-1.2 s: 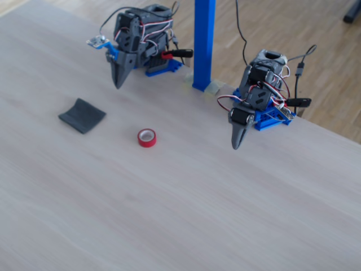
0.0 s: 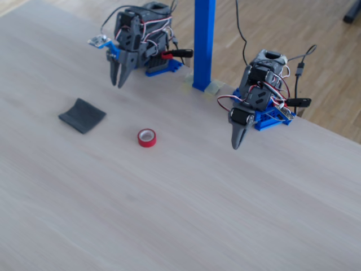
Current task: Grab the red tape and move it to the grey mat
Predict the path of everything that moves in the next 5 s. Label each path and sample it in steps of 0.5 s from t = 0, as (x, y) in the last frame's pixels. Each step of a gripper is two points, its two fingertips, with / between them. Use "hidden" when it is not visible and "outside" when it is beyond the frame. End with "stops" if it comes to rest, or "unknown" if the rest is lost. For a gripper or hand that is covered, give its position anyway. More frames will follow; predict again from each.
red tape roll: (147, 138) (147, 138) (147, 138) (147, 138) (147, 138) (147, 138) (145, 138) (144, 139) (133, 127) (109, 108) (81, 91)
left gripper: (114, 85)/(120, 88) (113, 91)/(121, 93) (112, 97)/(123, 98) (116, 107)/(129, 109) (126, 124)/(140, 125) (129, 135)/(144, 134) (127, 139)/(142, 138) (130, 141)/(141, 140) (123, 130)/(130, 128) (98, 110)/(106, 108) (72, 91)/(79, 91)

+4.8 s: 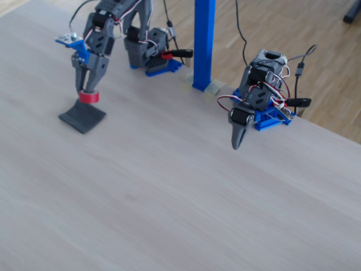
red tape roll: (89, 96) (69, 84) (67, 93) (75, 108) (76, 113) stops
left gripper: (79, 96)/(86, 96) (63, 83)/(68, 84) (61, 91)/(66, 93) (68, 106)/(73, 108) (68, 110)/(74, 113) (64, 107)/(70, 112) (65, 92)/(72, 95) (76, 87)/(80, 90) (89, 86)/(90, 87) (99, 85)/(100, 86) (110, 86)/(111, 87)

